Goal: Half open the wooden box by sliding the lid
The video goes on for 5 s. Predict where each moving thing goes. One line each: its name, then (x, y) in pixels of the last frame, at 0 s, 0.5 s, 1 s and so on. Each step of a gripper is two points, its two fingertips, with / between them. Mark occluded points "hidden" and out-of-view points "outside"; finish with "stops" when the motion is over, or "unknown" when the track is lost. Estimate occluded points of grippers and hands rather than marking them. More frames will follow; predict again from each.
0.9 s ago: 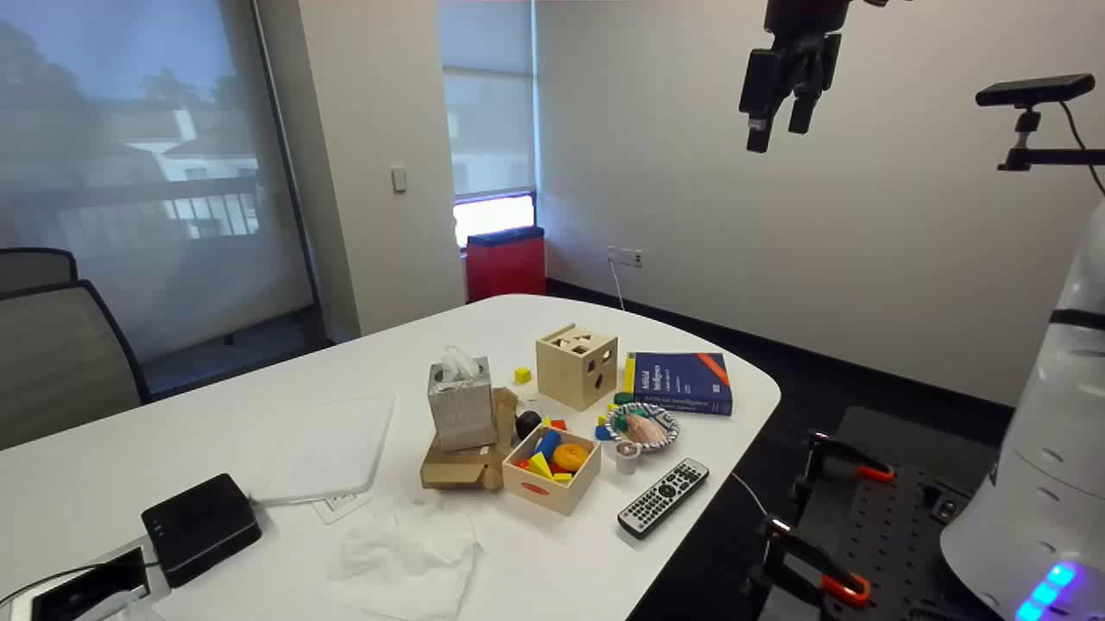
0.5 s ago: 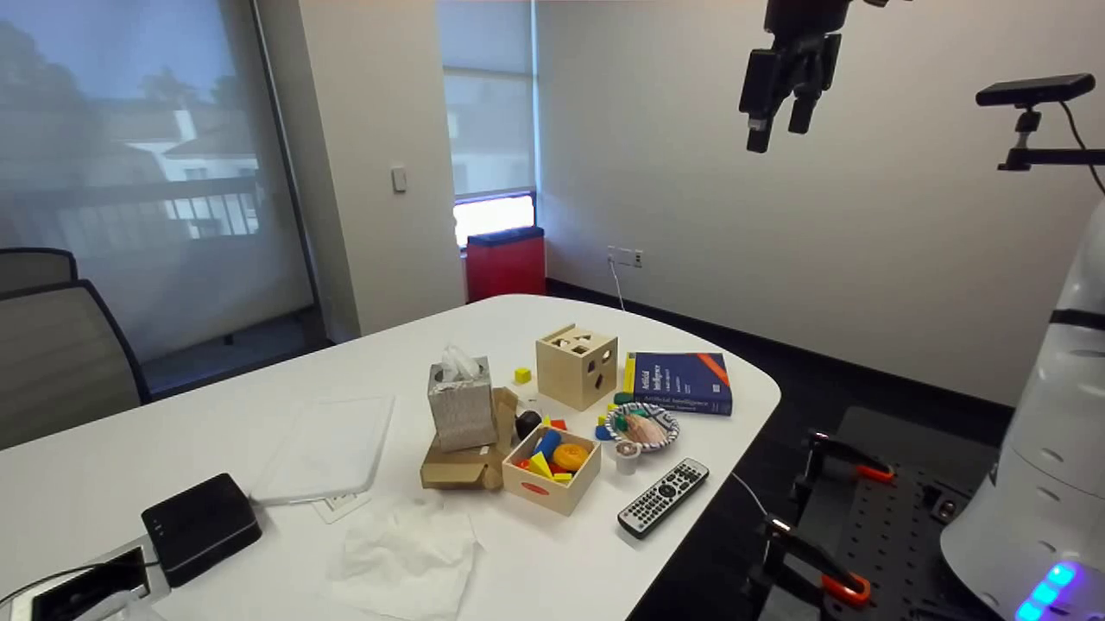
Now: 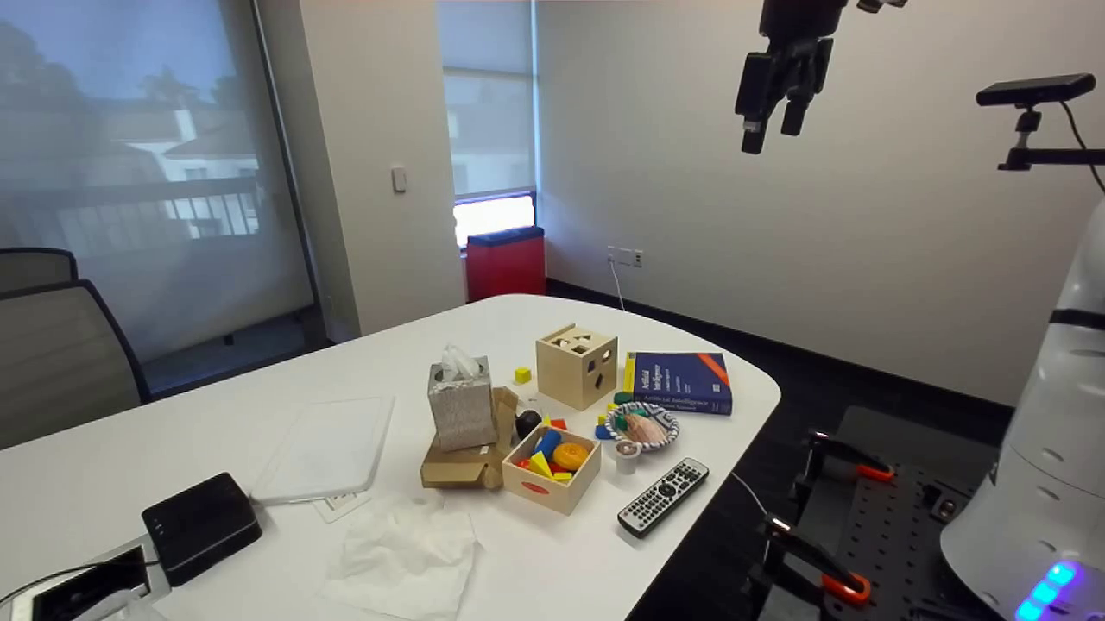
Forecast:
gripper: (784, 135)/(750, 152) (703, 158)/(682, 174) (643, 198)/(627, 211) (612, 246)/(596, 258) (596, 288)/(580, 300) (585, 313)/(569, 325) (581, 332)/(565, 344) (580, 335)/(564, 346) (580, 337)/(564, 348) (581, 334)/(563, 347) (587, 330)/(569, 344)

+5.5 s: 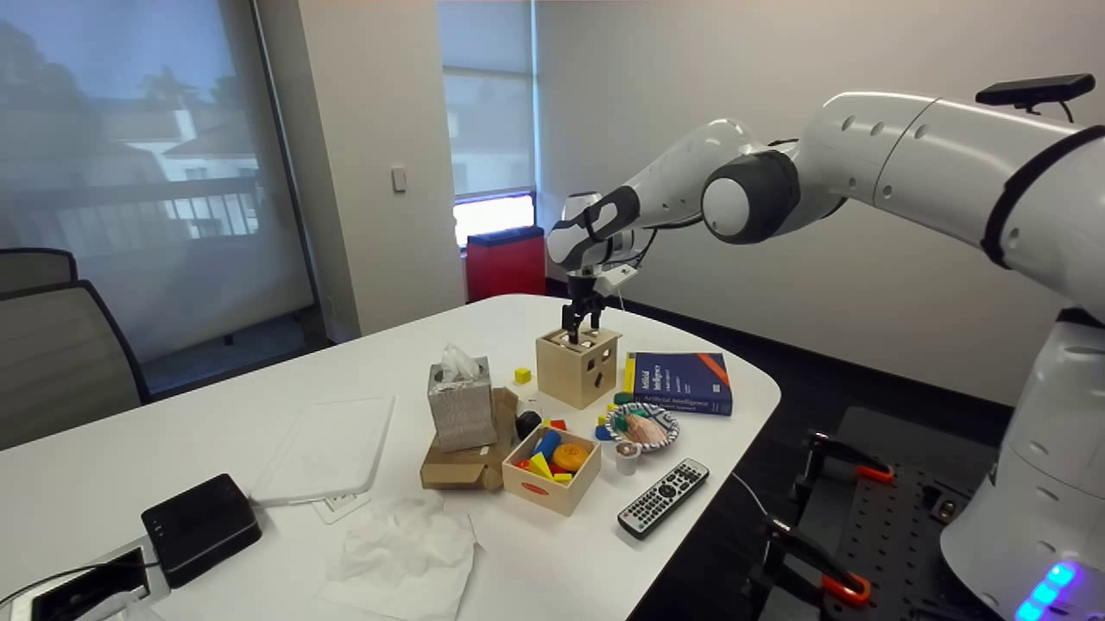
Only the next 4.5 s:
gripper: (594, 328)/(575, 342) (597, 326)/(579, 341) (600, 324)/(581, 340) (607, 322)/(587, 337) (613, 320)/(592, 335) (616, 319)/(595, 334) (619, 318)/(599, 333) (626, 316)/(605, 331) (626, 315)/(605, 330) (605, 298)/(584, 314)

